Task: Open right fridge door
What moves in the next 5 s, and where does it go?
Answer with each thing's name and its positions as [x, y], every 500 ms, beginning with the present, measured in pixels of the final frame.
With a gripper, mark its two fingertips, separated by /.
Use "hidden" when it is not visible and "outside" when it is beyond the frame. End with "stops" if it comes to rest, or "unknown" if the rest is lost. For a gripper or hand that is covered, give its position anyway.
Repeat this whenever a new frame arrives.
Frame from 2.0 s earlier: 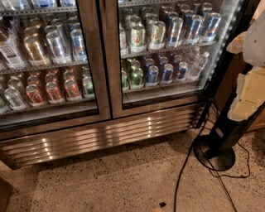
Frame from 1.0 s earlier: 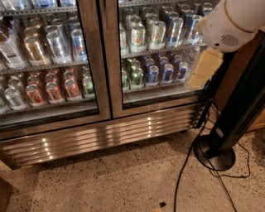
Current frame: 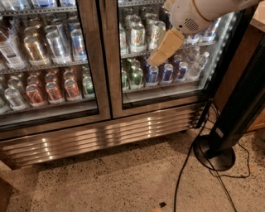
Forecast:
robot gripper: [151, 63]/[165, 7] [148, 62]/[160, 6] [127, 59]/[132, 4] [107, 53]/[106, 4] [98, 44]/[99, 14] [90, 35]/[91, 24] [89, 27]/[89, 23] [87, 22]/[87, 19] [86, 24]/[86, 20] [85, 25]/[85, 21] [85, 26]/[85, 22]

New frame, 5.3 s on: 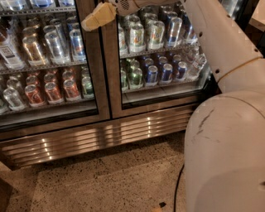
robot gripper: [85, 27]/[85, 23] [90, 18]/[90, 14] [96, 10]/[96, 7] [99, 9]/[99, 5] [102, 7]/[101, 3] [102, 6]/[102, 3] [102, 5]/[102, 2] [101, 9]/[101, 5] [101, 11]/[101, 7] [103, 10]/[103, 6] [106, 3]/[106, 0]

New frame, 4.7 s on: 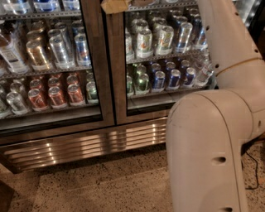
robot gripper: [104, 8]/[104, 4] [107, 3]/[107, 0] [109, 2]/[109, 0] [108, 3]/[108, 0] [109, 2]/[108, 0] [110, 2]/[109, 0] [110, 2]/[110, 0] [110, 2]/[110, 0] [108, 3]/[107, 0] stops

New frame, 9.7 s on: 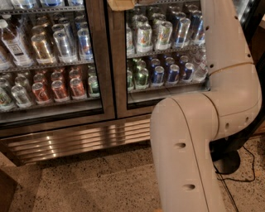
robot gripper: [110, 5]/[109, 1] [110, 5]/[109, 1] [110, 5]/[110, 2] [110, 7]/[110, 4] [110, 14]/[110, 10] outside outside [203, 1]/[203, 0] [207, 2]/[207, 0] [199, 6]/[198, 3] [162, 19]/[161, 14]

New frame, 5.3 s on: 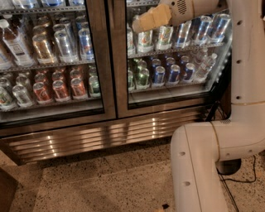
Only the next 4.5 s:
robot gripper: [136, 28]/[136, 22] [132, 28]/[134, 20] [126, 29]/[130, 18] [119, 24]/[120, 9] outside outside outside outside outside outside

